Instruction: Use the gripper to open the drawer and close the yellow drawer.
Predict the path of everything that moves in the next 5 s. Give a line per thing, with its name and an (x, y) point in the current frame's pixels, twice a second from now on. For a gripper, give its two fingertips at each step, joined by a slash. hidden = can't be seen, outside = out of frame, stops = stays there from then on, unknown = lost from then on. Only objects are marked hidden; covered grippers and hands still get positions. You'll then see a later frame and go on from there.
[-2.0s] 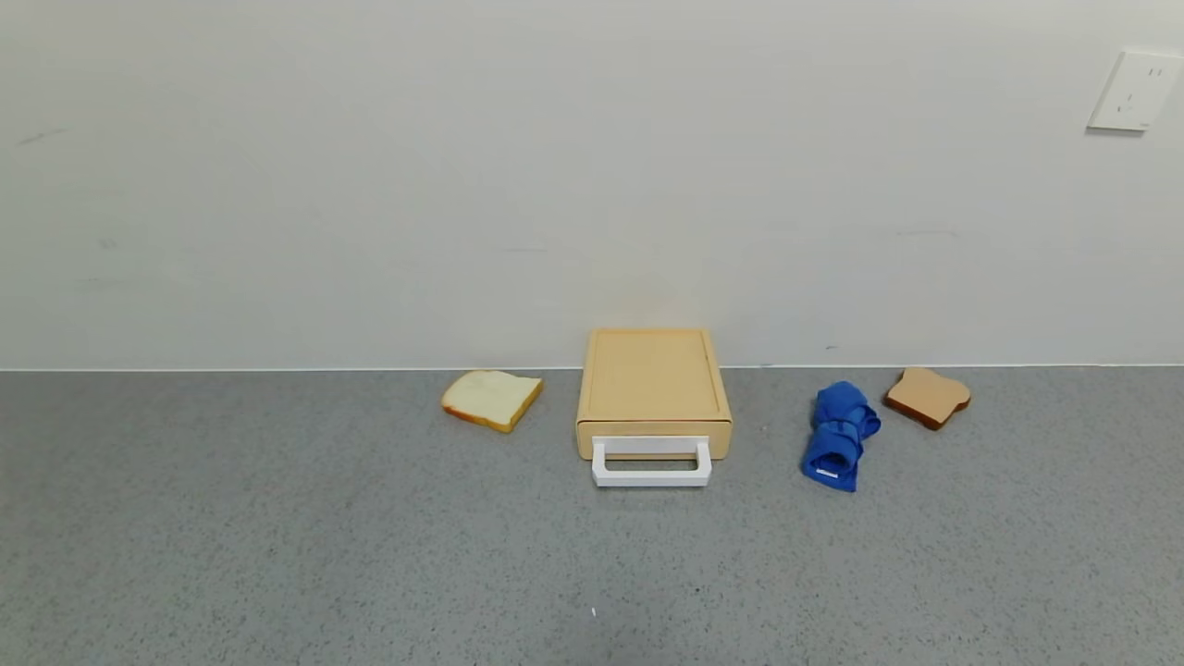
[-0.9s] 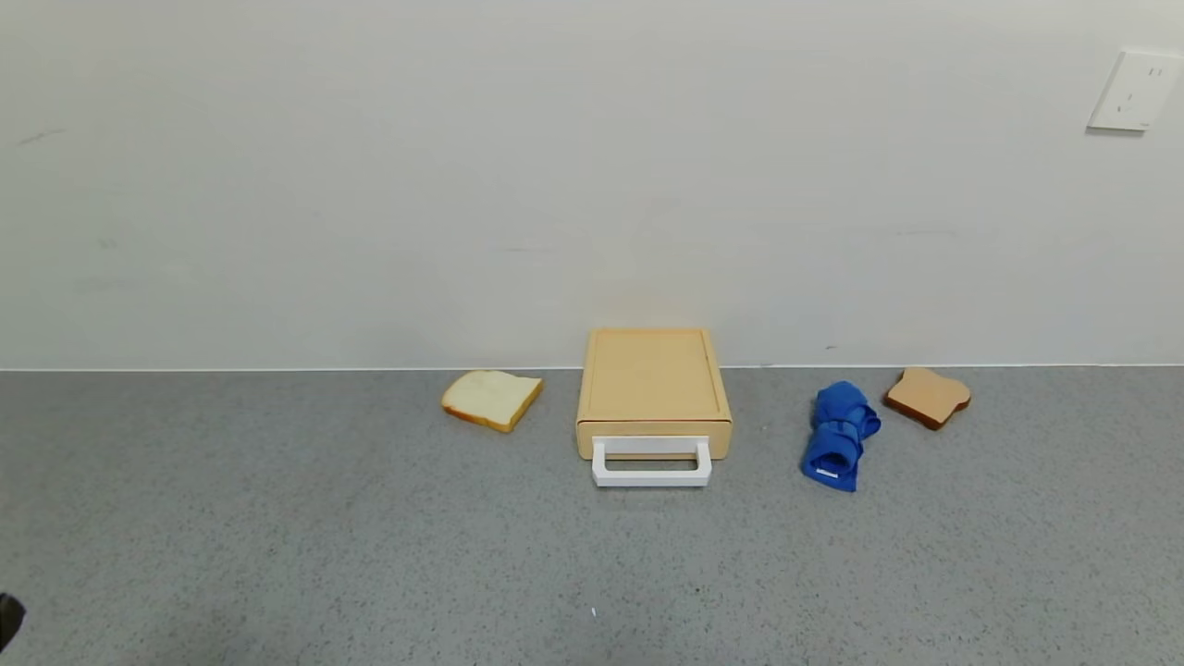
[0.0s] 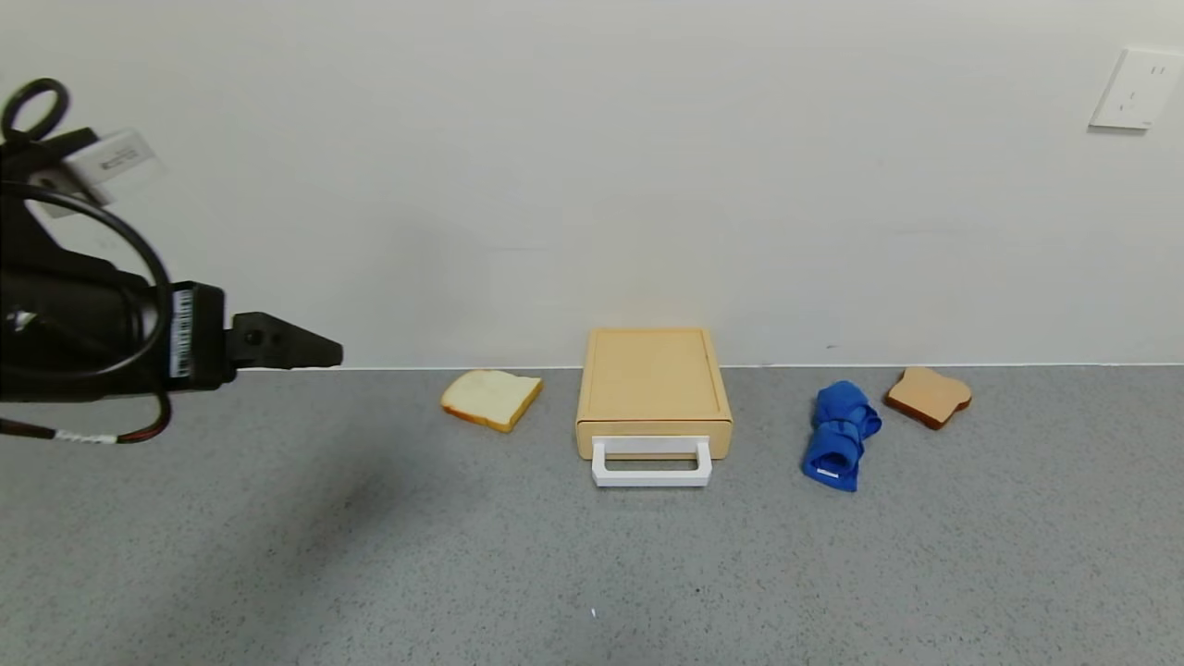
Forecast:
yellow drawer with white handle: (653, 401) (653, 401) (653, 401) (653, 401) (653, 401) (653, 401) (653, 404) (654, 410) (656, 421) (658, 433) (659, 447)
robot's left gripper: (221, 371)/(337, 360) (390, 393)/(490, 379) (498, 421)/(584, 415) (546, 454)/(626, 454) (565, 464)/(642, 467) (571, 460)/(646, 461) (575, 468)/(649, 468) (572, 485)/(648, 486) (572, 507)/(651, 506) (571, 525)/(652, 526) (573, 548)/(657, 550)

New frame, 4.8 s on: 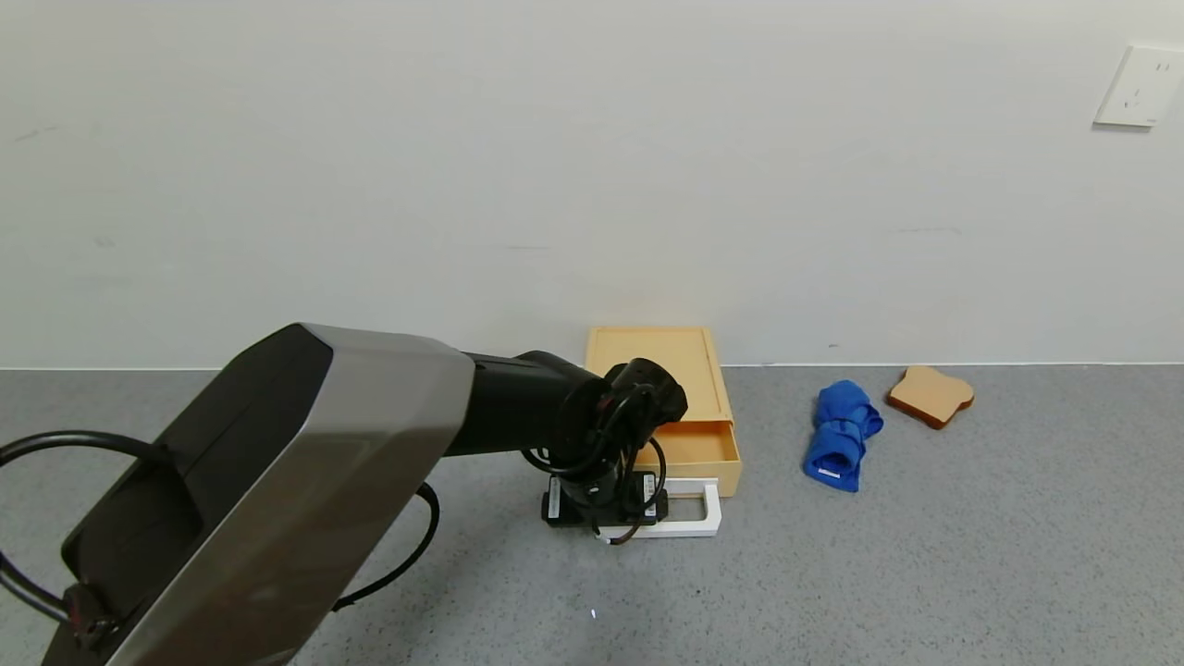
yellow drawer with white handle: (659, 440) (660, 457) (662, 474) (666, 504) (668, 514) stops
robot's left gripper: (572, 536)/(655, 538) (571, 562)/(657, 564) (568, 587)/(659, 590) (564, 611)/(659, 616) (562, 607)/(658, 610) (553, 583)/(655, 587) (491, 499)/(598, 519) (451, 416)/(533, 425) (432, 394)/(502, 408) (430, 406)/(499, 423) (429, 409)/(503, 419)

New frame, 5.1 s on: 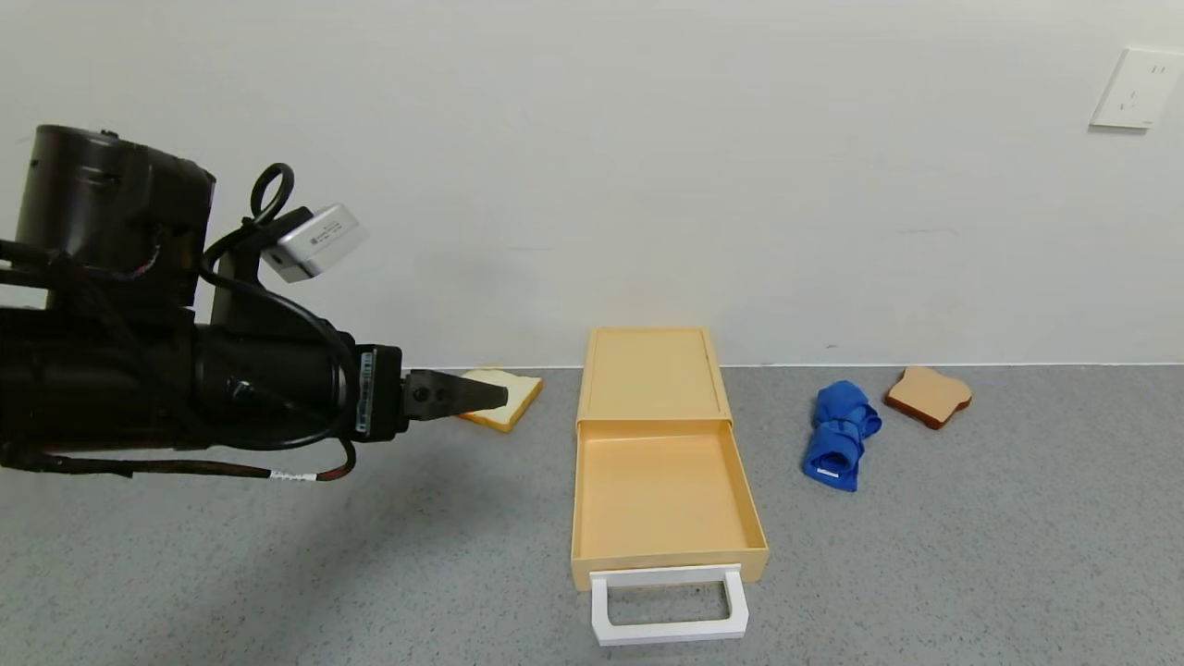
robot's left gripper: (429, 401)/(507, 407) (434, 396)/(537, 392) (470, 461)/(586, 447) (509, 552)/(627, 551) (543, 611)/(656, 607) (573, 620)/(680, 612) (578, 613)/(679, 606) (579, 606)/(676, 597) (577, 596)/(673, 588) (575, 581)/(669, 572) (576, 567)/(668, 559)

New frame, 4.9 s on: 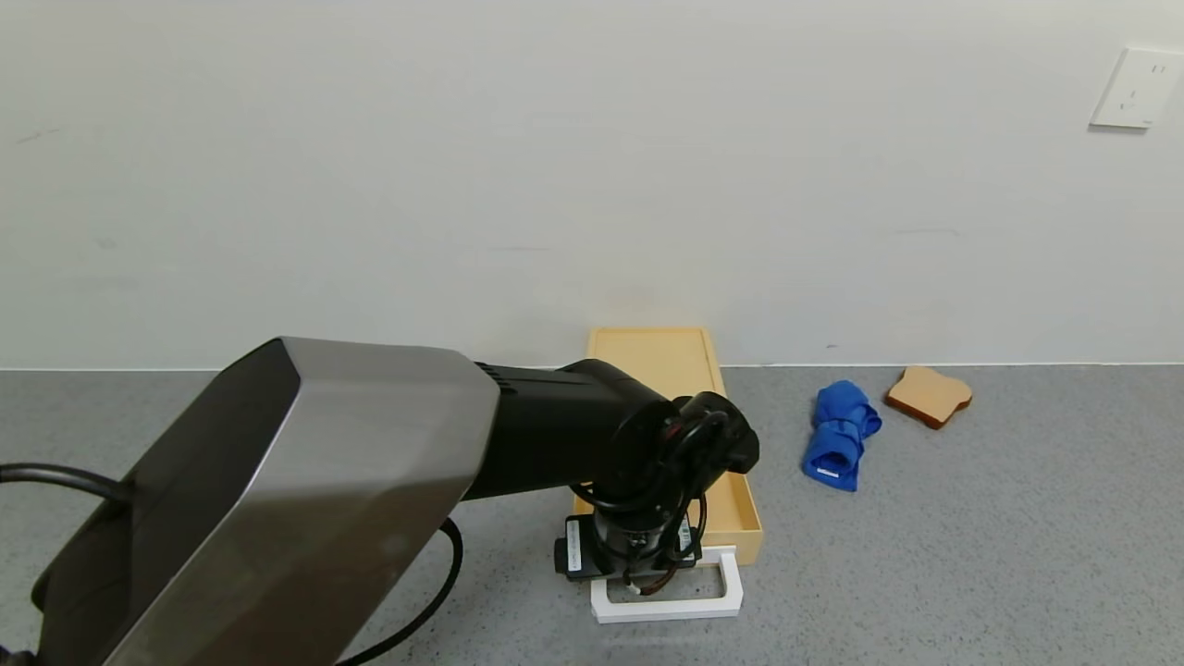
yellow drawer with white handle: (666, 498) (664, 491) (662, 485) (658, 466) (657, 454) (656, 444) (655, 435) (655, 426) (654, 417) (654, 408) (653, 401)
robot's left gripper: (575, 571)/(668, 563) (575, 554)/(666, 548) (575, 548)/(664, 543) (574, 531)/(662, 525) (581, 513)/(667, 508) (584, 496)/(667, 490) (587, 483)/(669, 480) (589, 469)/(669, 466) (590, 452)/(667, 449) (592, 440)/(667, 437) (592, 435)/(666, 433)

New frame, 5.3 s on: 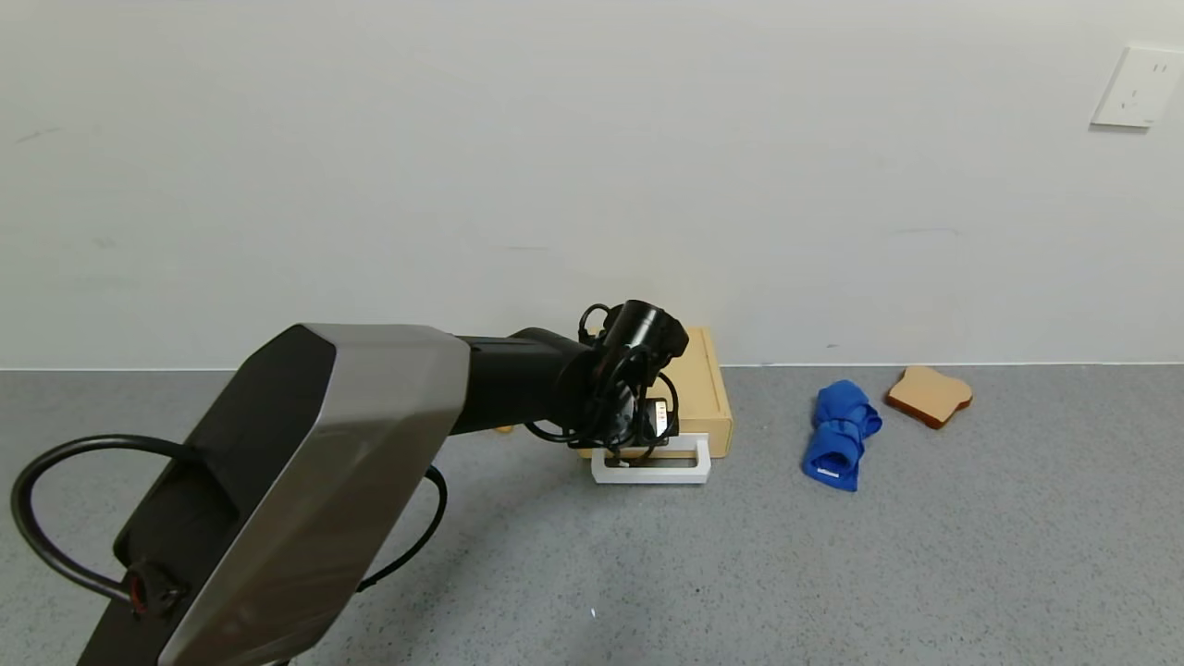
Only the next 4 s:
robot's left gripper: (590, 434)/(664, 432) (579, 432)/(661, 436) (528, 410)/(624, 423) (434, 382)/(538, 409) (222, 410)/(328, 445) outside/(99, 606) outside outside outside

